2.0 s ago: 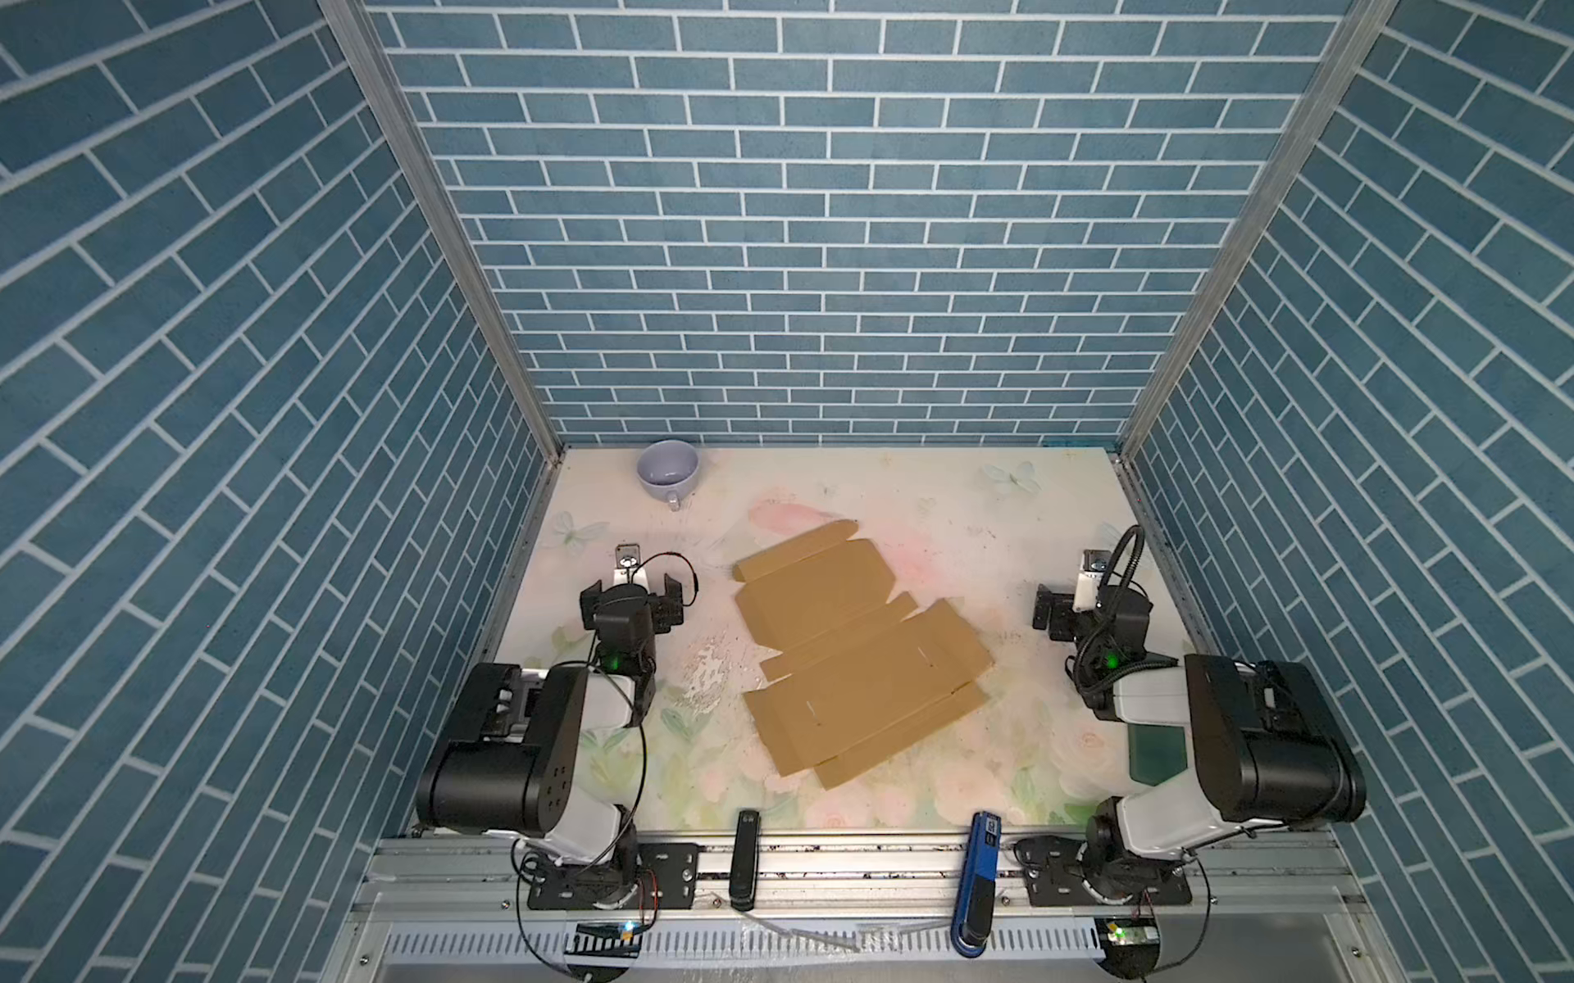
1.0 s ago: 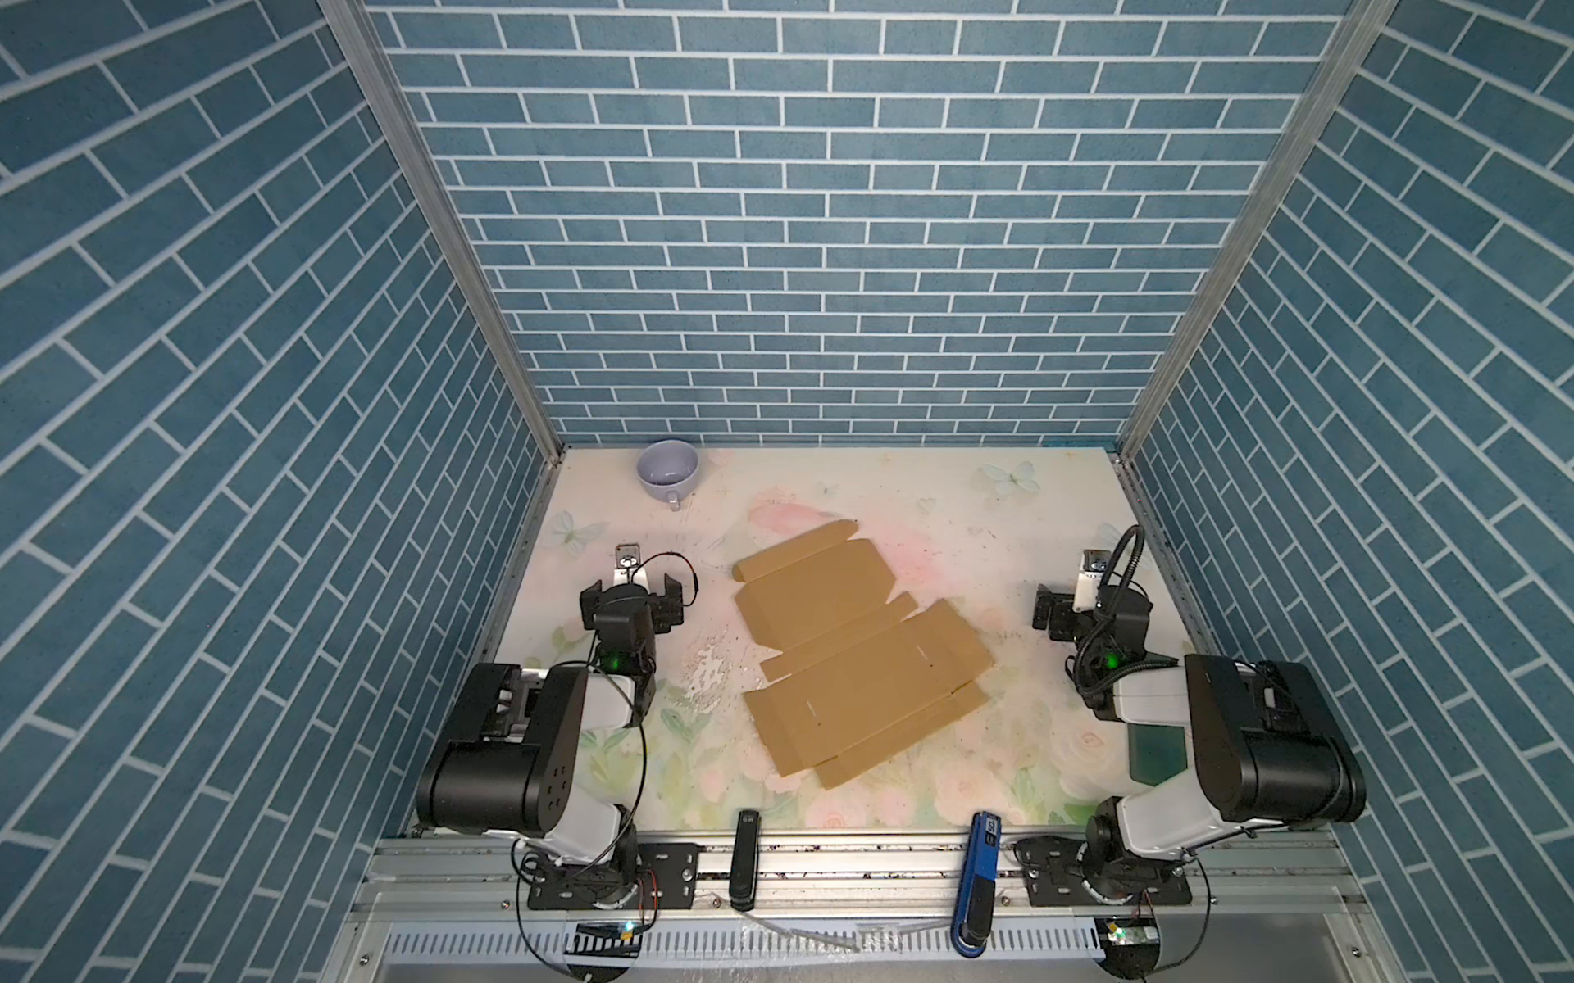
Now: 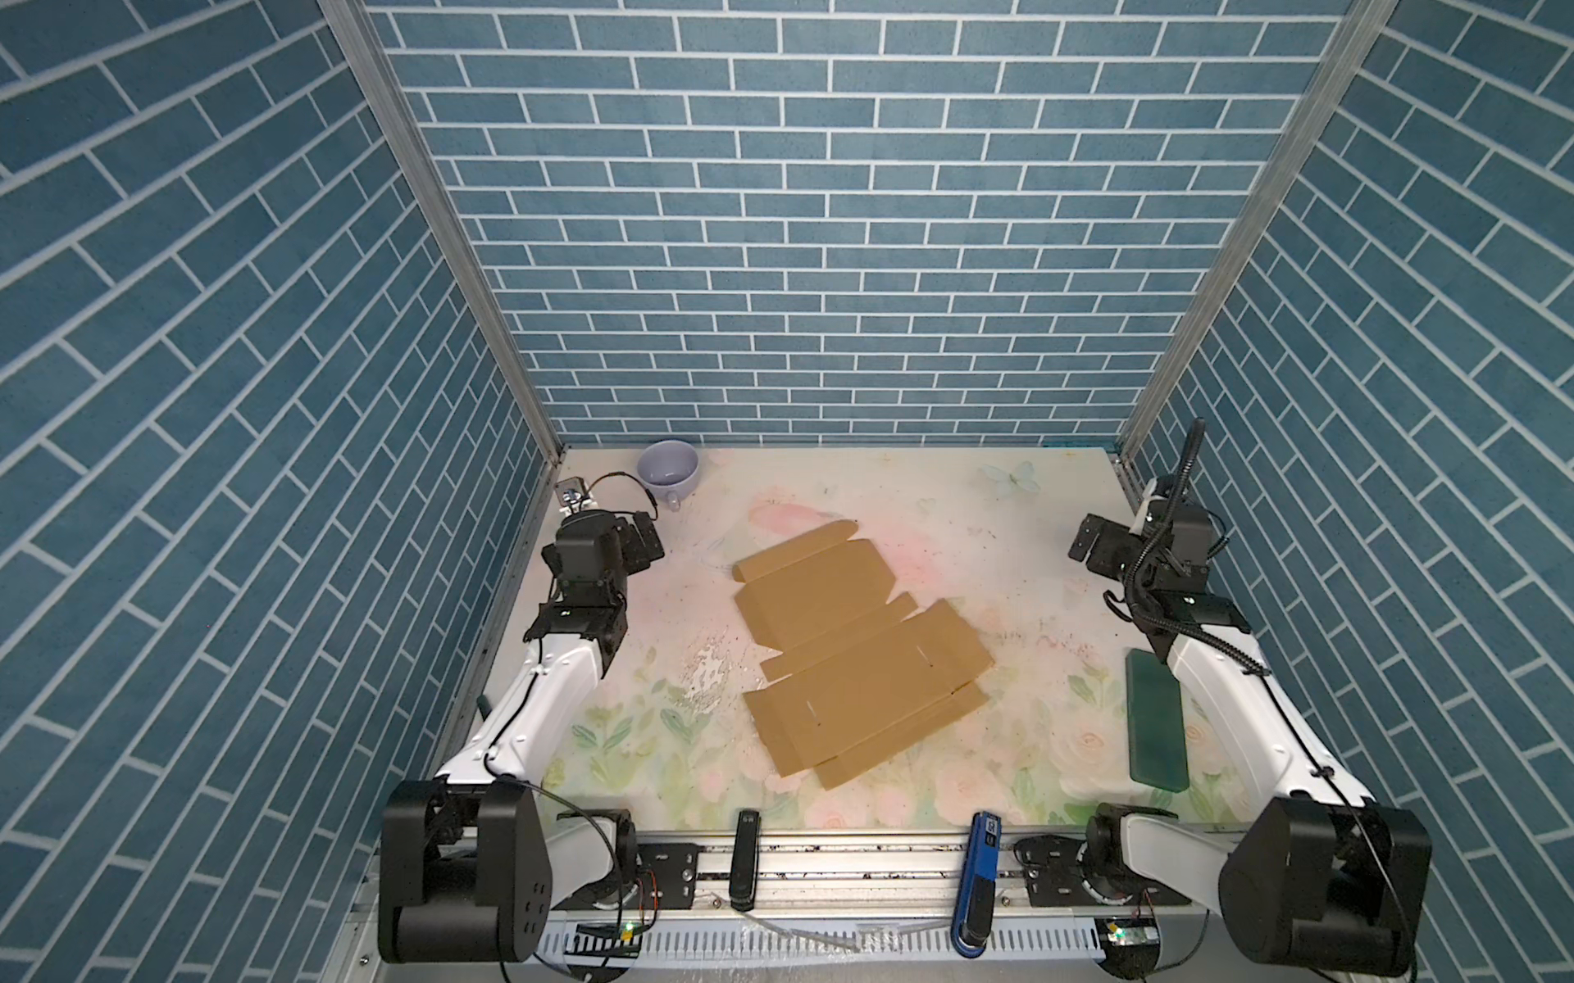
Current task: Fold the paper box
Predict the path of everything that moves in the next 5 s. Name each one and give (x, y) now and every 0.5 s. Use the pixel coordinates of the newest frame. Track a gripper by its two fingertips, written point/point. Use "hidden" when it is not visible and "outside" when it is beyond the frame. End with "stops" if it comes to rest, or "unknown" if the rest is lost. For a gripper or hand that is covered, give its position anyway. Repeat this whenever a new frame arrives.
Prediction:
robot's left gripper: (576, 537)/(639, 516) (618, 561)/(680, 543) (693, 588)/(749, 584) (752, 609)/(779, 612) (786, 623)/(802, 626) (800, 644)/(813, 647) (808, 658)/(819, 660) (819, 668)/(829, 671) stops
robot's right gripper: (1085, 524)/(1148, 548) (1036, 605)/(1090, 630) (980, 673)/(1021, 699) (937, 701)/(973, 730) (915, 701)/(944, 733) (900, 686)/(923, 719) (908, 676)/(931, 705) (919, 672)/(933, 688) (924, 663)/(931, 671) (927, 676)/(941, 689) (925, 692)/(945, 710)

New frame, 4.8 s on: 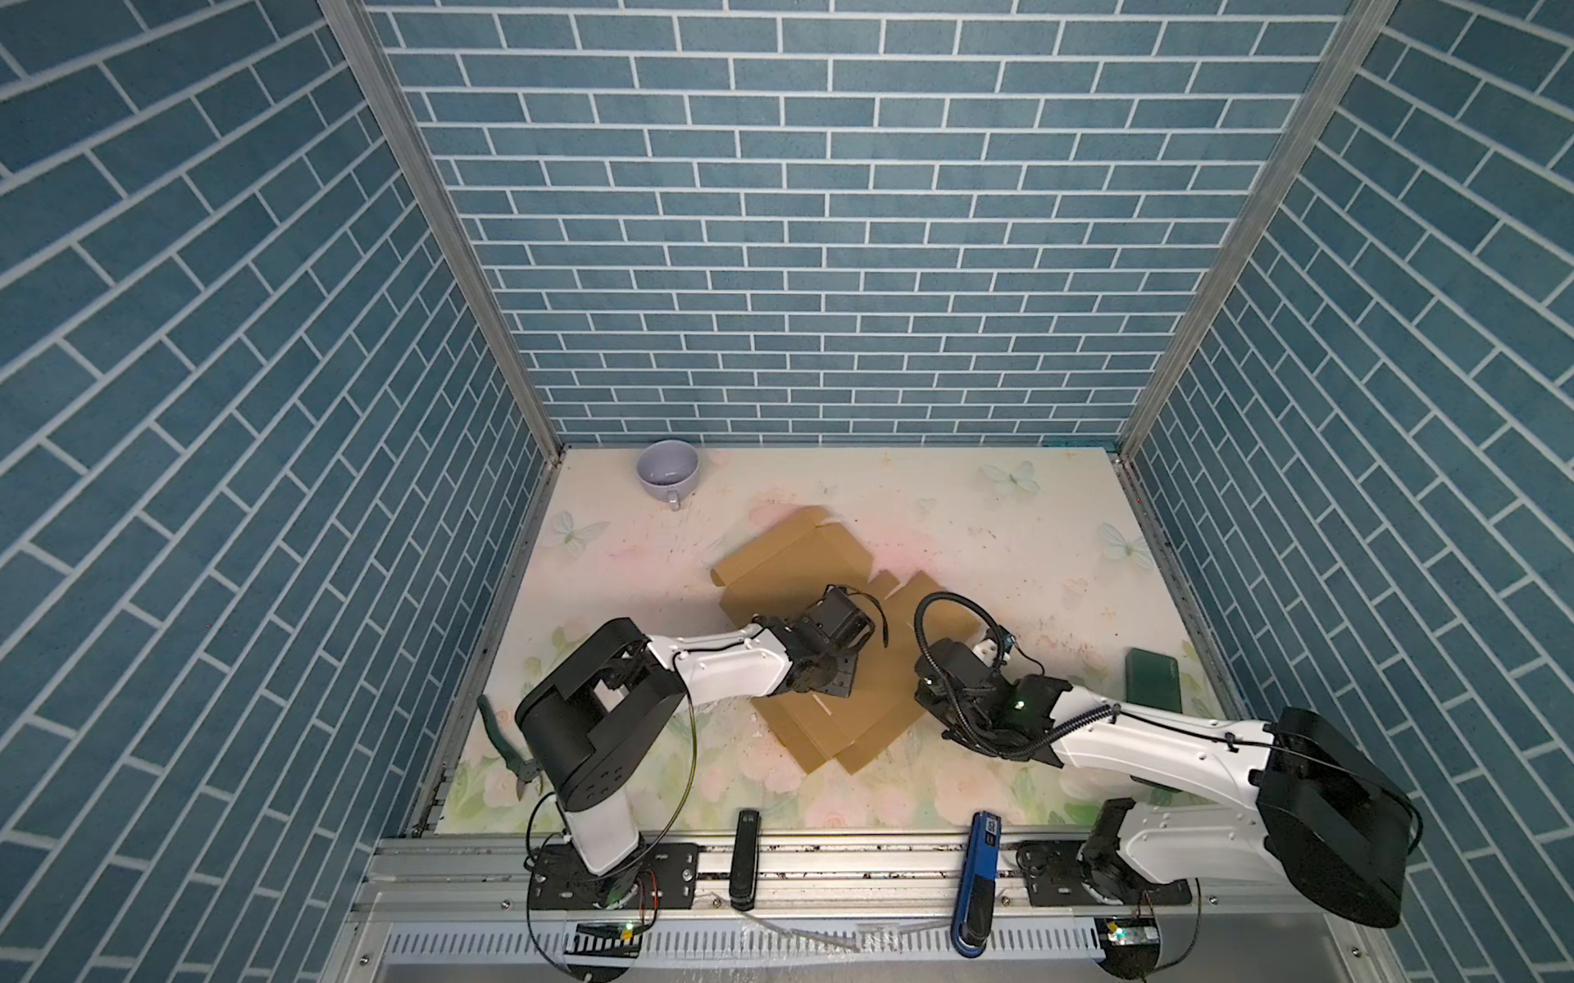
brown cardboard box blank: (844, 641) (841, 640) (838, 638) (839, 633) (855, 615) (871, 597) (868, 613) (868, 625) stops
robot's left gripper: (829, 670)/(840, 672) (828, 670)/(839, 672) (829, 669)/(840, 672) (830, 667)/(845, 671) (838, 604)/(860, 609) (812, 526)/(842, 534) (803, 482)/(833, 498) (838, 494)/(861, 508) (848, 487)/(869, 500) (853, 497)/(869, 508) (858, 504)/(868, 511)
robot's right gripper: (924, 679)/(942, 696) (913, 683)/(931, 702) (912, 681)/(925, 693) (915, 686)/(918, 689) (940, 668)/(942, 669) (962, 588)/(963, 589) (948, 568)/(950, 568) stops

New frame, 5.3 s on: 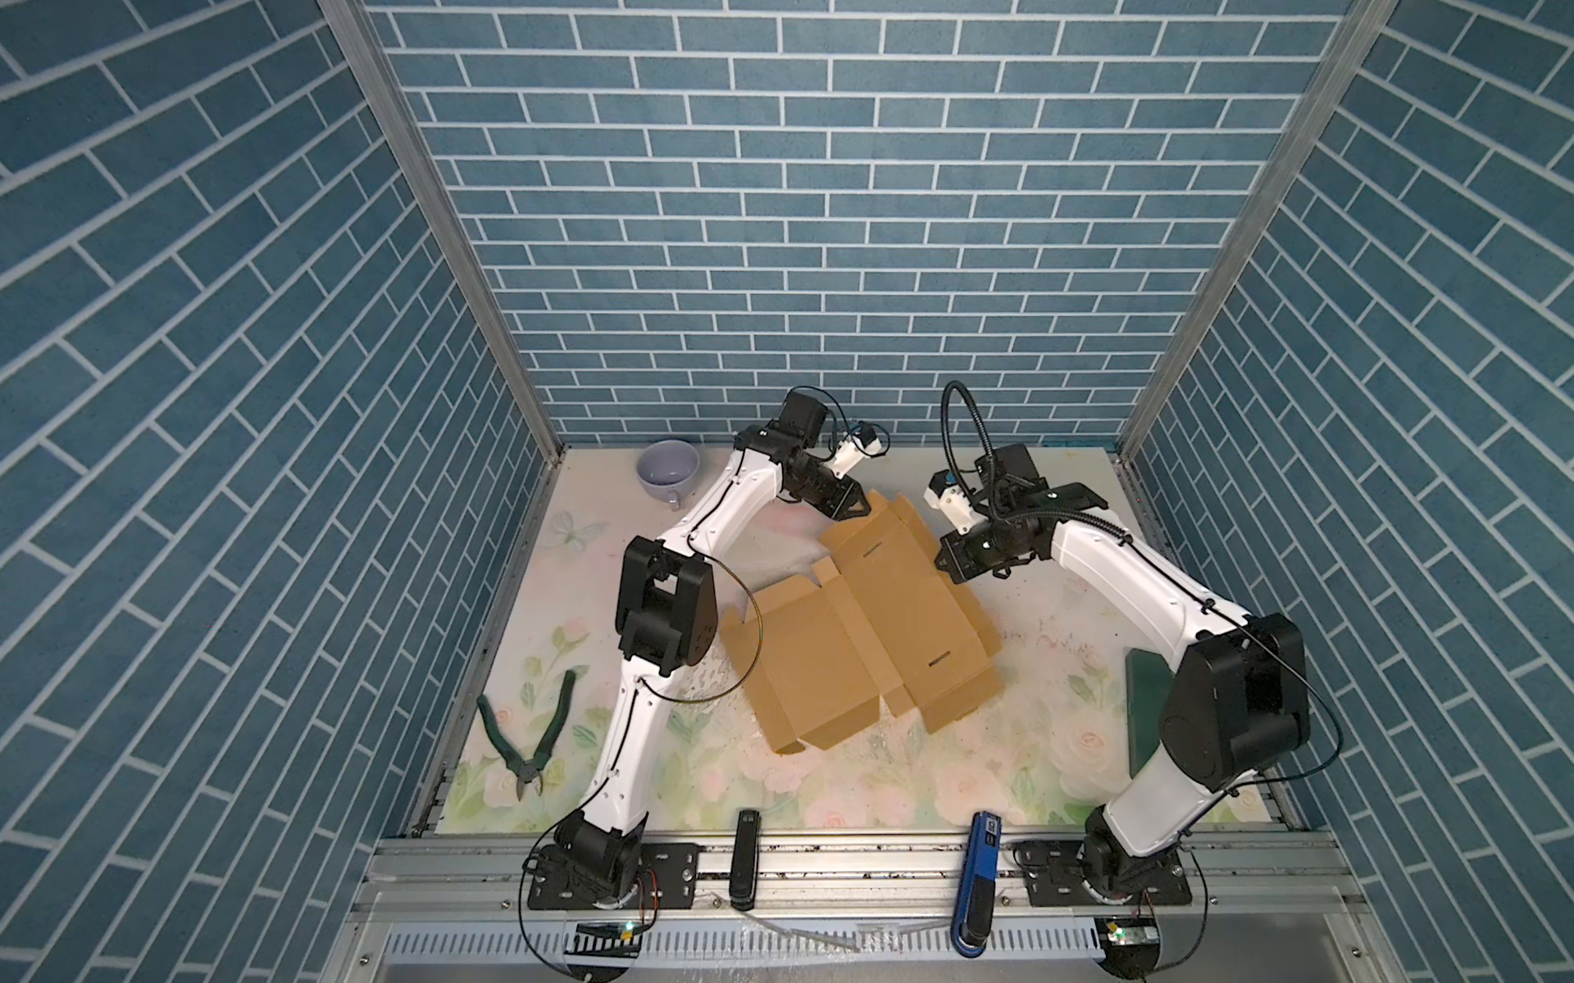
robot's left gripper: (861, 505)/(869, 510) (866, 509)/(867, 510) (844, 512)/(844, 512) (794, 521)/(795, 521) (773, 534)/(774, 534) (776, 553)/(777, 553) (772, 563)/(773, 563) (779, 563)/(780, 563) stops
robot's right gripper: (937, 564)/(938, 564) (936, 561)/(937, 560) (938, 559)/(957, 552) (963, 537)/(994, 534) (960, 501)/(989, 516) (902, 497)/(921, 523) (888, 481)/(898, 515) (874, 493)/(881, 524) (875, 503)/(880, 527) (876, 512)/(879, 527) (877, 525)/(879, 539)

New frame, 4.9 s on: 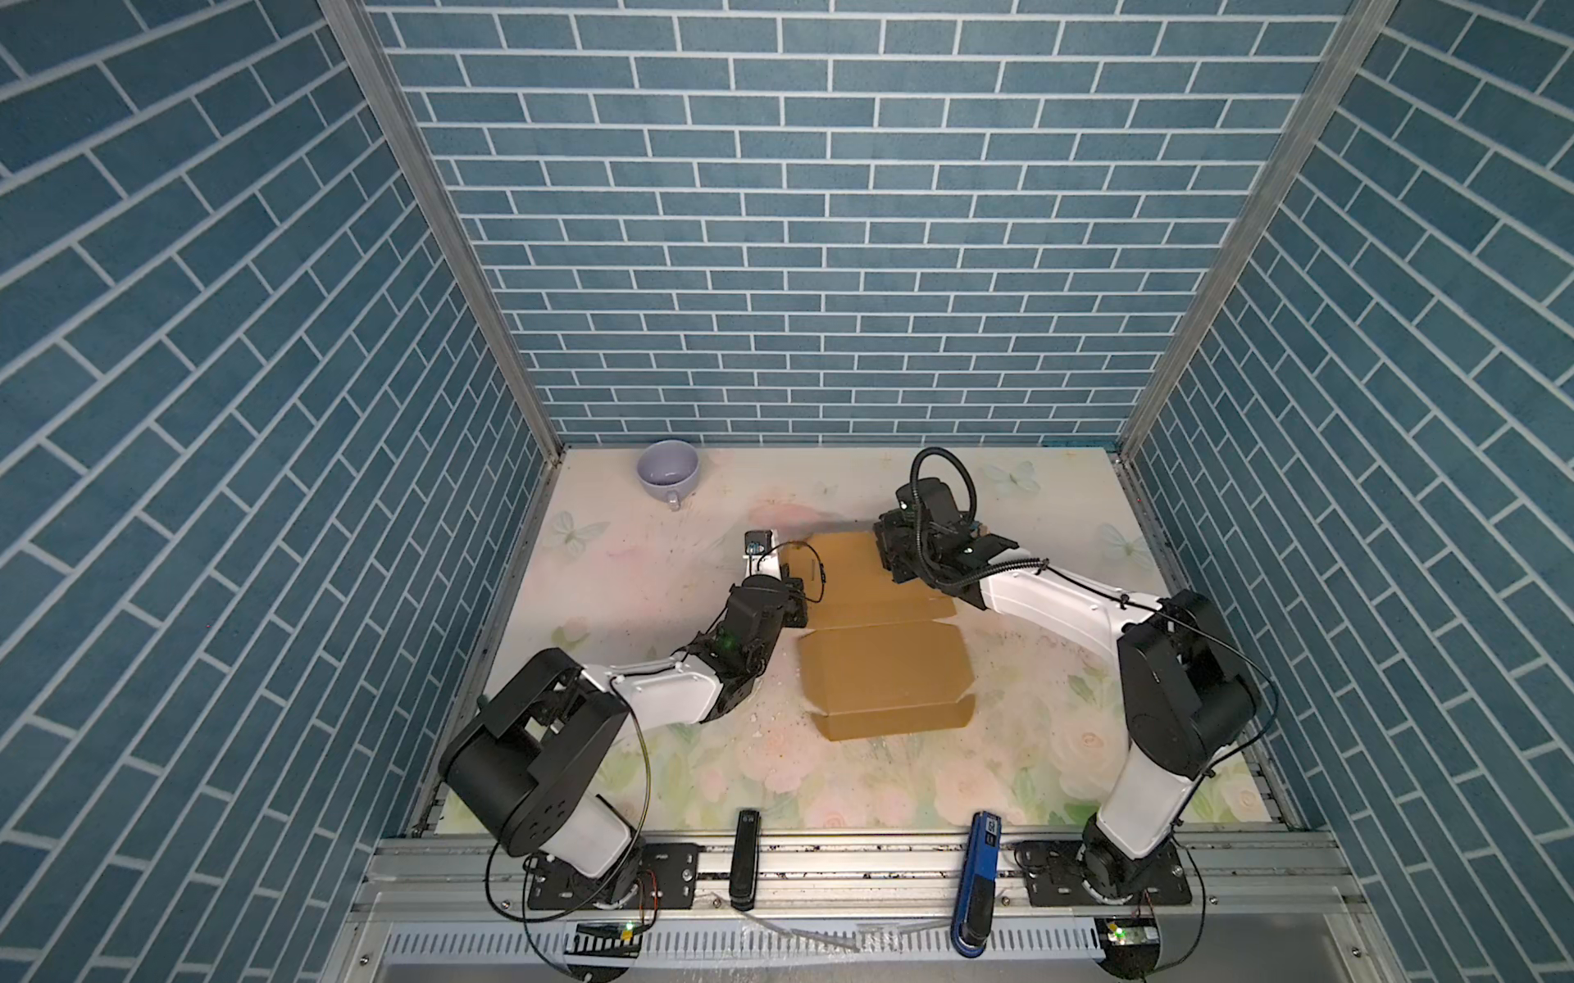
robot's left gripper: (786, 567)/(787, 567) (787, 572)/(788, 572) (780, 577)/(789, 577) (763, 583)/(786, 583) (754, 593)/(782, 592) (753, 599)/(782, 599) (761, 606)/(791, 608) (746, 605)/(775, 607) (734, 596)/(763, 597) (752, 592)/(777, 593) (784, 586)/(809, 588)

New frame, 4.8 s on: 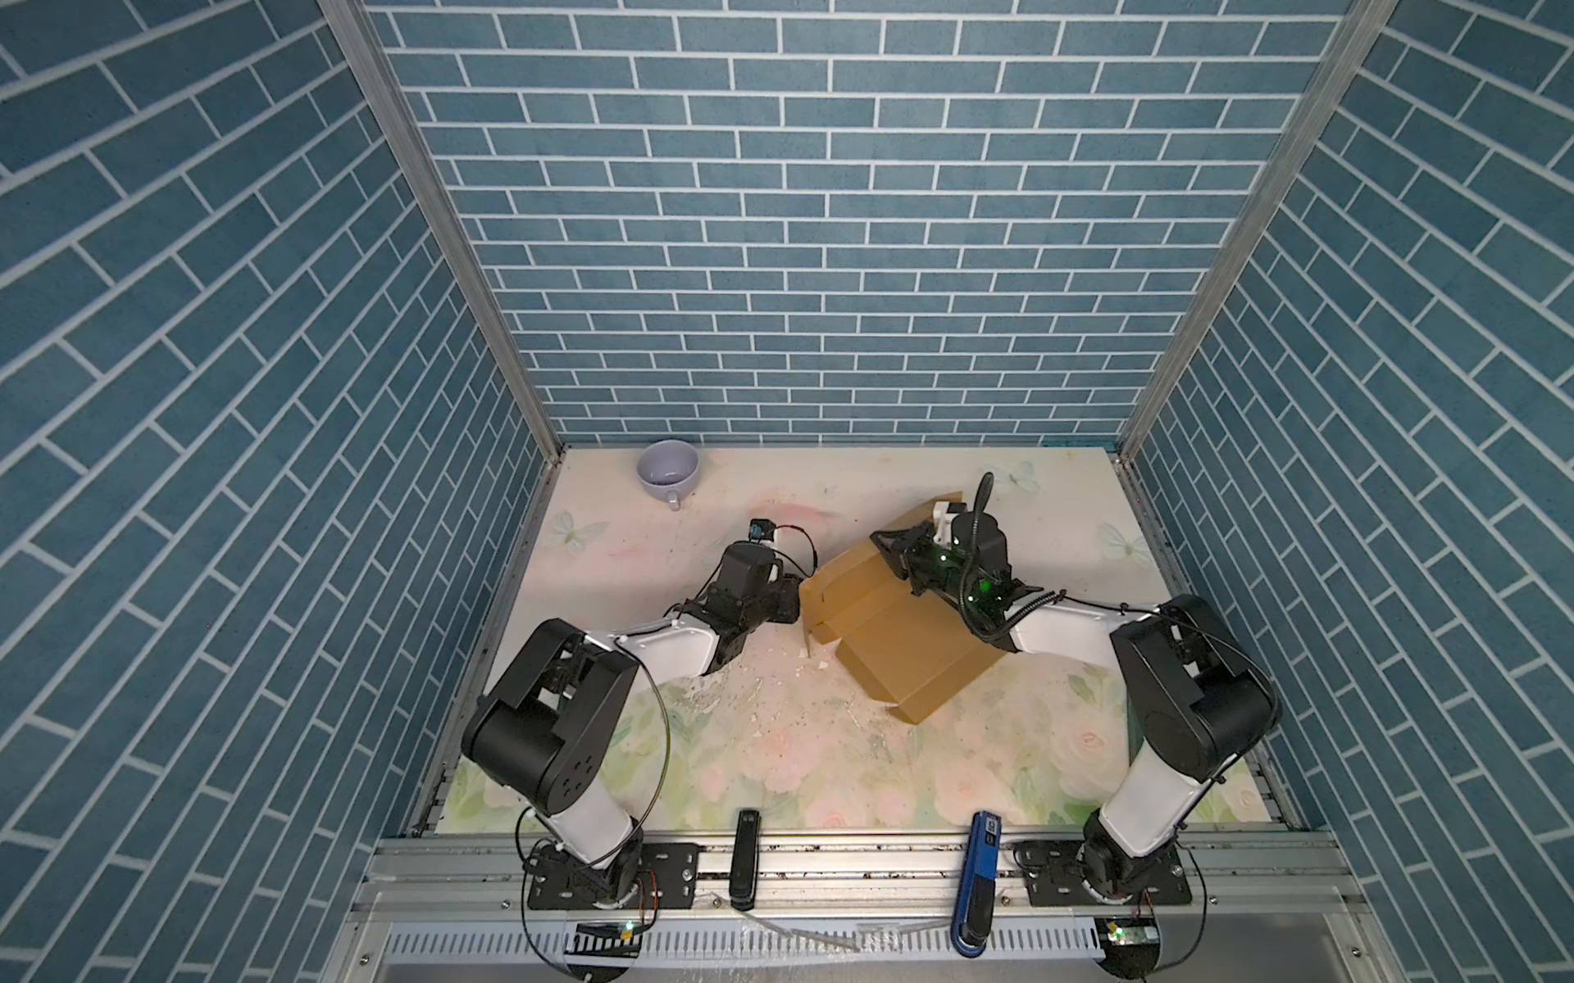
robot's left gripper: (777, 581)/(802, 583) (788, 588)/(813, 591) (797, 588)/(823, 591) (809, 598)/(835, 602) (813, 604)/(839, 608) (799, 591)/(834, 599) (818, 605)/(847, 619) (805, 606)/(834, 619) (794, 581)/(823, 594) stops
robot's right gripper: (874, 535)/(874, 537) (871, 536)/(871, 537) (868, 535)/(869, 536) (869, 538)/(870, 539) (873, 543)/(874, 544) (874, 553)/(874, 553) (873, 550)/(874, 551) (861, 521)/(861, 521) (848, 520)/(848, 521) stops

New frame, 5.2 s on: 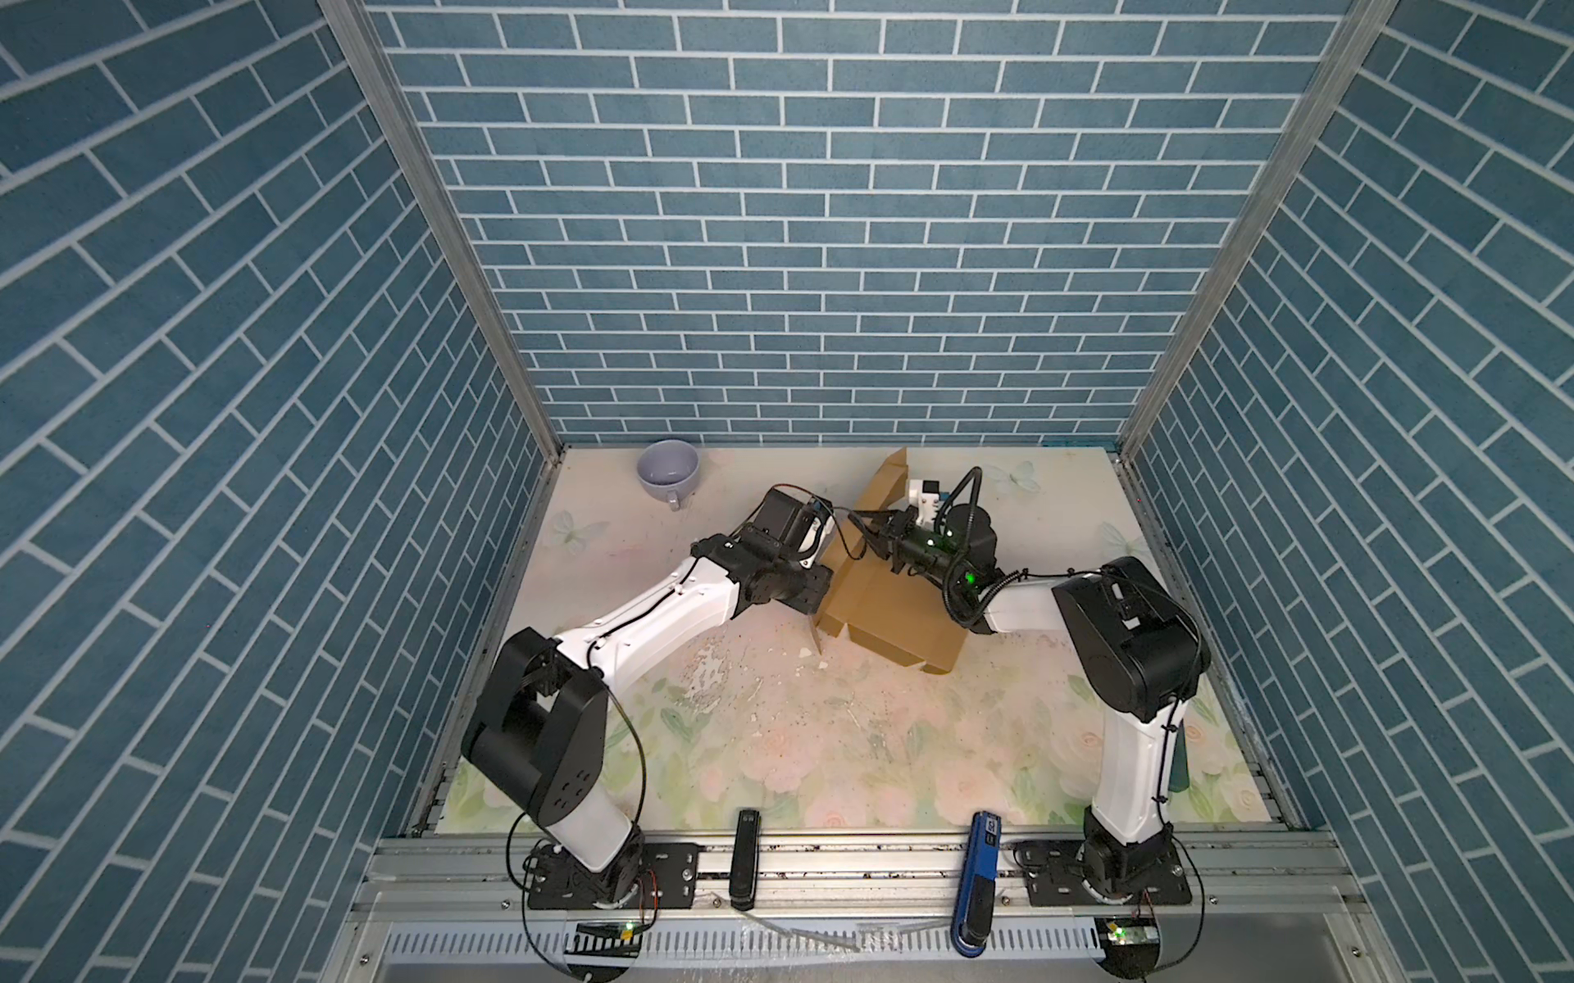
robot's left gripper: (799, 575)/(827, 588) (804, 562)/(835, 573) (769, 566)/(806, 578) (751, 622)/(782, 631) (797, 620)/(823, 631) (817, 616)/(840, 627) (817, 608)/(840, 619) (799, 617)/(823, 629) (784, 628)/(807, 639) (812, 610)/(833, 621) (828, 612)/(846, 622)

